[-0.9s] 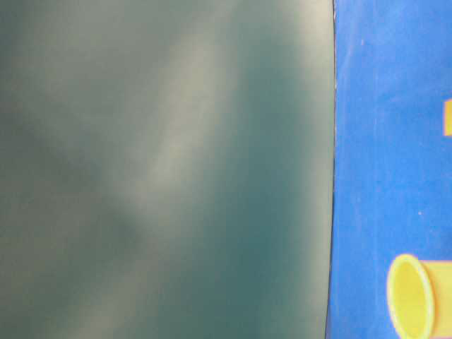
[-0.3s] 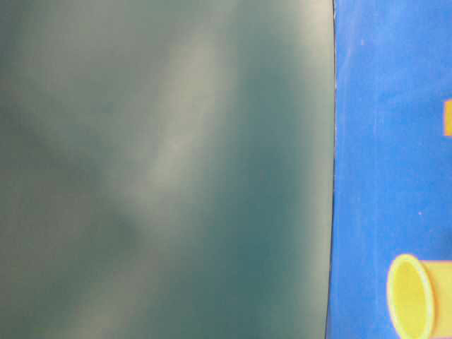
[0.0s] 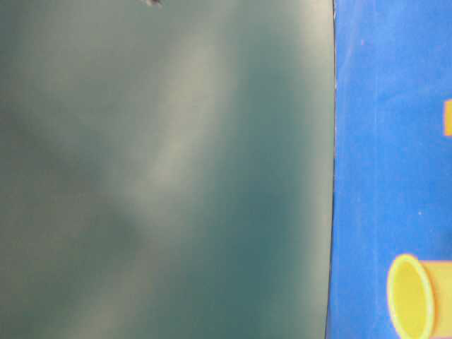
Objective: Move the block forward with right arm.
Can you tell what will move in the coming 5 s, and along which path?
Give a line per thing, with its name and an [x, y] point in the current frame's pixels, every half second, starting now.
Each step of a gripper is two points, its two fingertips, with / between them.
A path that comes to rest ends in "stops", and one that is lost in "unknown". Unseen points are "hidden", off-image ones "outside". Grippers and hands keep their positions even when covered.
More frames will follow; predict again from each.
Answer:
orange block: [449, 117] [449, 117] [449, 117] [449, 117] [449, 117] [449, 117] [449, 117] [449, 117] [441, 115] [352, 106] [261, 70]
black robot gripper: outside [262, 73]/[259, 68] [367, 99]/[363, 94] [438, 111]/[431, 107] [450, 119]/[449, 113] [451, 122]/[451, 116] [451, 124]/[451, 118] [451, 120]/[451, 116] [451, 111]/[450, 110] [374, 101]/[364, 102] [280, 63]/[272, 69]

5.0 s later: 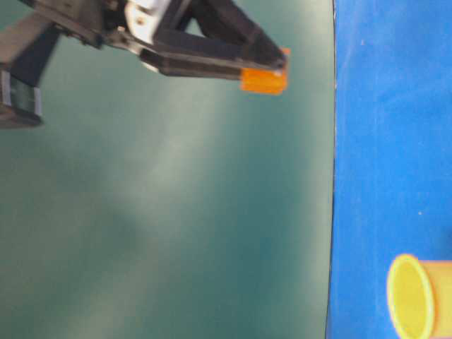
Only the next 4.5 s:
orange block: [265, 71] [200, 38] [165, 7] hidden hidden hidden hidden hidden hidden hidden
black robot gripper: [284, 65]/[275, 71] [218, 27]/[211, 40] outside outside outside outside outside outside outside outside

